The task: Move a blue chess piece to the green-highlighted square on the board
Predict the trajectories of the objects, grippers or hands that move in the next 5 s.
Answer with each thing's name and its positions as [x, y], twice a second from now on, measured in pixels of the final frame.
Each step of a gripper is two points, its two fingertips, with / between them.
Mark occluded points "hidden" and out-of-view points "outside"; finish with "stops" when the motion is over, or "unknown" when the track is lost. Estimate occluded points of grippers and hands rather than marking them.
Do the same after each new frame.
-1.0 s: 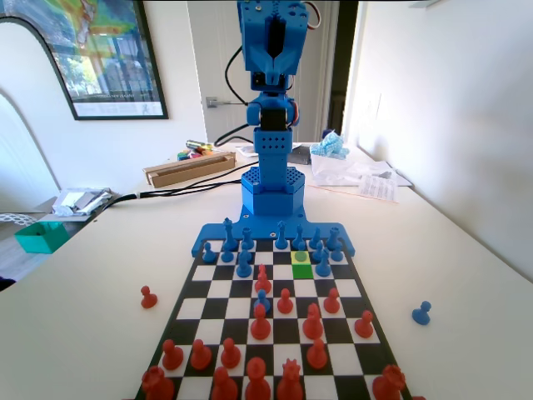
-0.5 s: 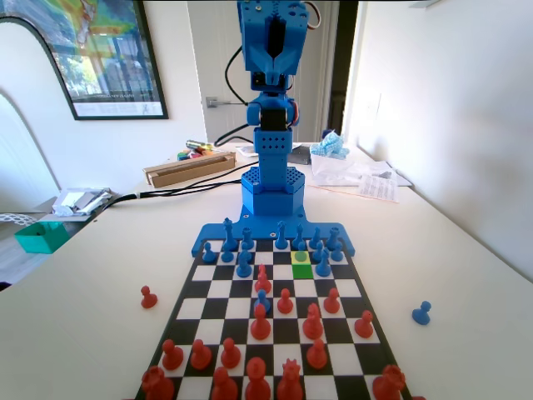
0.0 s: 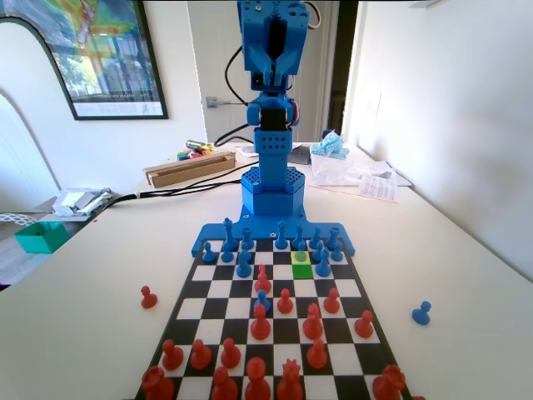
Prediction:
gripper: [265, 107]/[272, 107] [270, 110]/[270, 110] [270, 123]/[270, 123] [270, 183]/[270, 183] [277, 235]/[277, 235] [296, 248]/[299, 250] [297, 252]/[305, 257] [294, 259]/[303, 265] stops

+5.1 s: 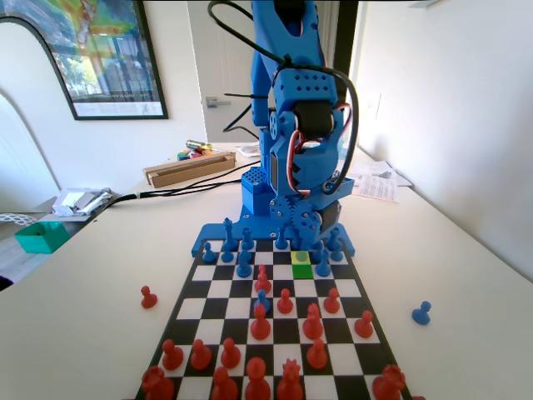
blue pawn: [301, 252] [301, 255] [300, 258] [303, 264] stops
gripper: [297, 262]/[300, 263] [295, 262]/[296, 263] [294, 267]/[295, 267] [298, 275]/[300, 276] [300, 276]/[307, 280] [292, 267]/[300, 272] [285, 200]/[292, 201] [268, 77]/[269, 77] [270, 101]/[270, 101] [268, 106]/[268, 106] [266, 106]/[266, 106]

